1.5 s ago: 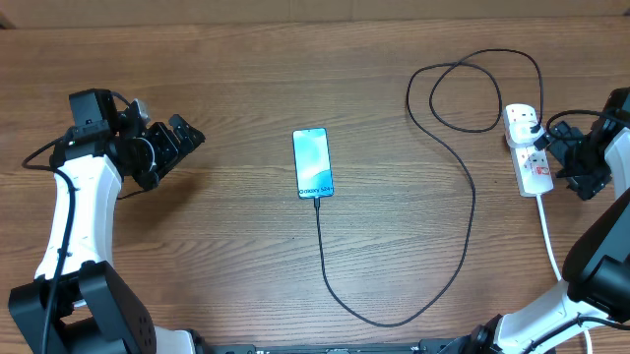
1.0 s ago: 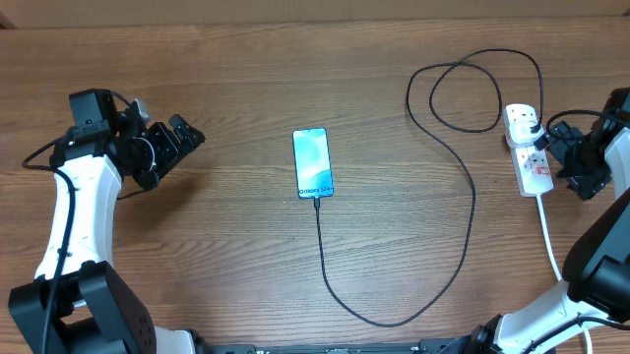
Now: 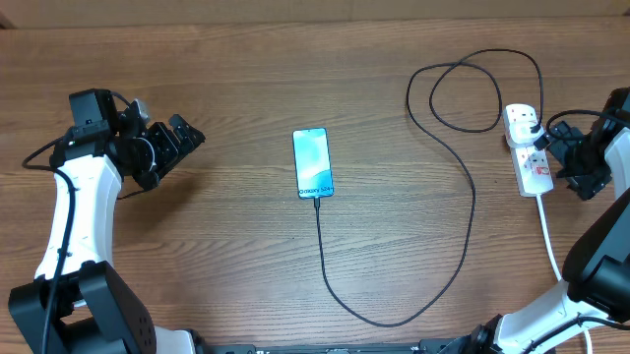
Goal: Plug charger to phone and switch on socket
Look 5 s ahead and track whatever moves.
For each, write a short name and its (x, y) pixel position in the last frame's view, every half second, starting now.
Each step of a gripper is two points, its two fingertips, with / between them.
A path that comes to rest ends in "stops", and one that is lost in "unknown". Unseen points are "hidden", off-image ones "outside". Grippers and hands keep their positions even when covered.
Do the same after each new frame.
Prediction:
robot's left gripper: (172, 165)/(203, 136) (172, 165)/(203, 136) (172, 165)/(203, 136) (172, 165)/(203, 136) (172, 165)/(203, 136) (172, 165)/(203, 136) (171, 160)/(206, 135) (225, 144)/(266, 145) (227, 185)/(269, 195) (217, 204)/(262, 215) (213, 214)/(258, 223)

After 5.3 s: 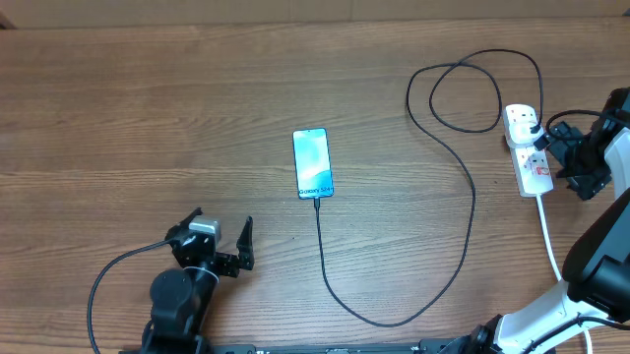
robot's left gripper: (200, 210)/(249, 219) (178, 205)/(231, 211) stops
robot's right gripper: (539, 150)/(572, 184) (539, 150)/(572, 184) (539, 150)/(572, 184) (539, 149)/(572, 184) (539, 149)/(572, 184) (539, 150)/(572, 184) (539, 149)/(572, 184) (587, 110)/(625, 151) (520, 99)/(566, 129) (469, 163)/(511, 186) (449, 207)/(488, 228)

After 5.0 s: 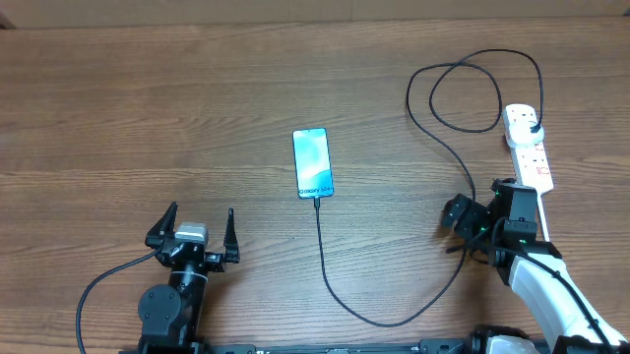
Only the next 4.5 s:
robot's right gripper: (449, 207)/(488, 228) (448, 203)/(486, 220) (447, 216)/(485, 232) (450, 215)/(489, 231) (453, 201)/(494, 210) (463, 195)/(506, 199) stops

